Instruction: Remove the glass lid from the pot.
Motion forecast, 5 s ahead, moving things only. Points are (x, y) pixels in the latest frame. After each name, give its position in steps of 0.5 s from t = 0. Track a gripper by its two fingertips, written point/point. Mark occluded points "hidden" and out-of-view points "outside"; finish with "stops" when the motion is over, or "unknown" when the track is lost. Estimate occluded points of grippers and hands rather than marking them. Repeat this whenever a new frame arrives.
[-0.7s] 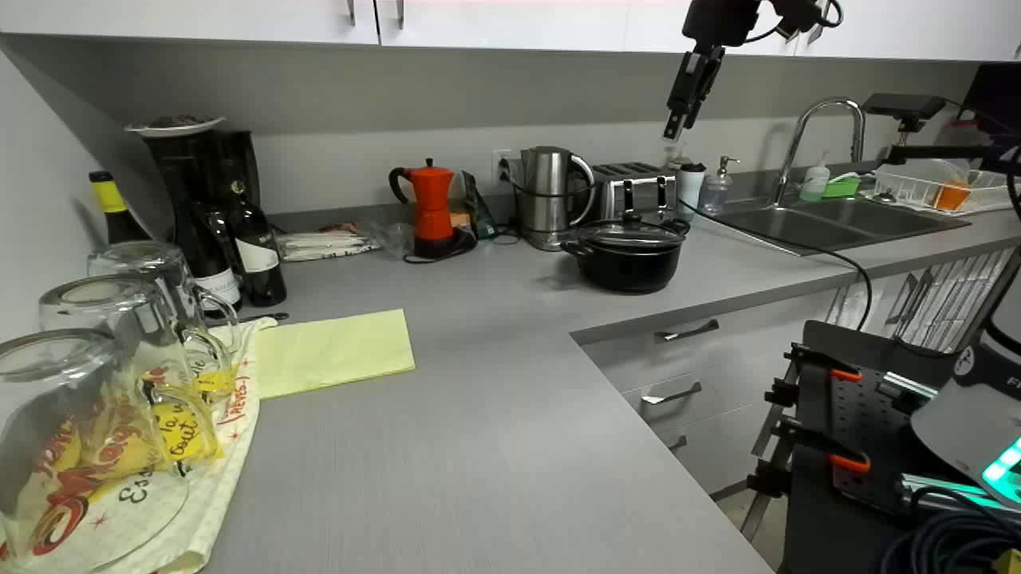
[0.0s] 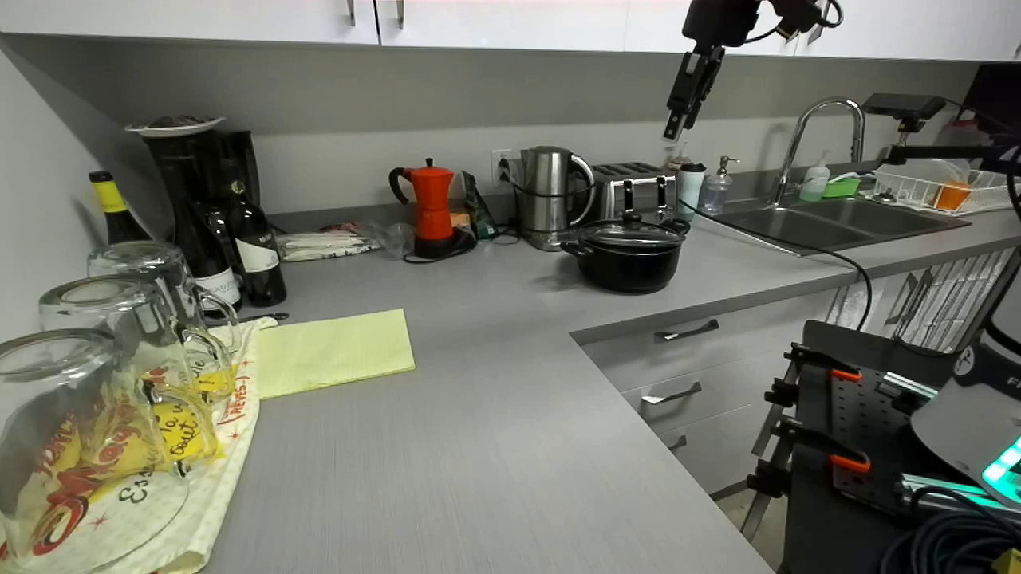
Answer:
gripper: (682, 126)/(667, 141) (682, 144)/(664, 157) (679, 162)/(655, 167) (673, 171)/(643, 168) (667, 184)/(635, 182) (656, 191)/(625, 192) (654, 205)/(624, 209) (653, 217)/(622, 221) (651, 217)/(620, 222) (641, 220)/(624, 223) (639, 219)/(623, 222)

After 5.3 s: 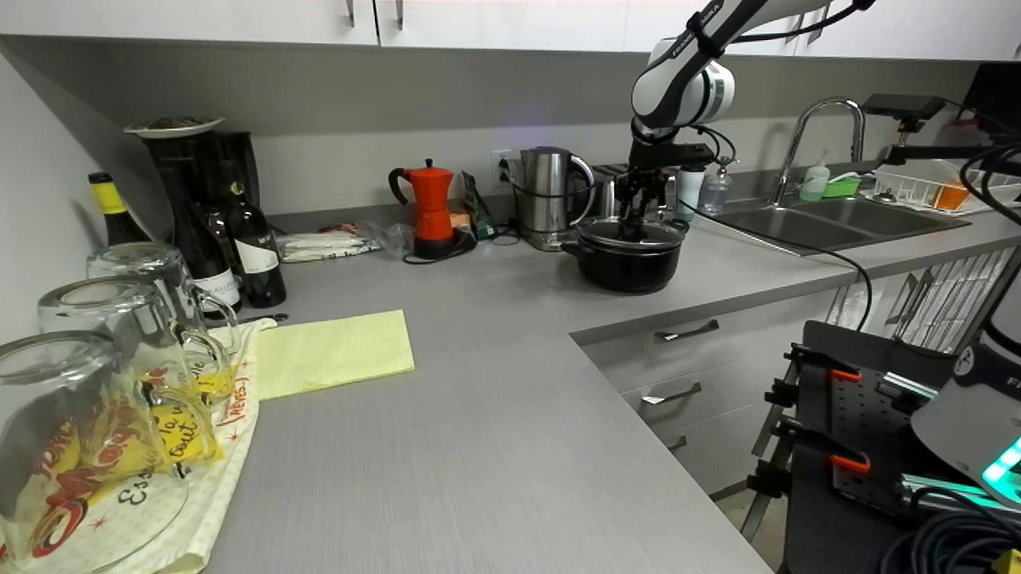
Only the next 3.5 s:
glass pot lid: (632, 233) (626, 217) (590, 218) (559, 246) (540, 276) (526, 291) (531, 305) (531, 308)
gripper: (639, 215)/(623, 218) (634, 196)/(620, 202) (596, 195)/(586, 204) (561, 218)/(552, 229) (543, 258)/(534, 270) (530, 269)/(521, 281) (536, 283)/(528, 295) (537, 286)/(529, 298)

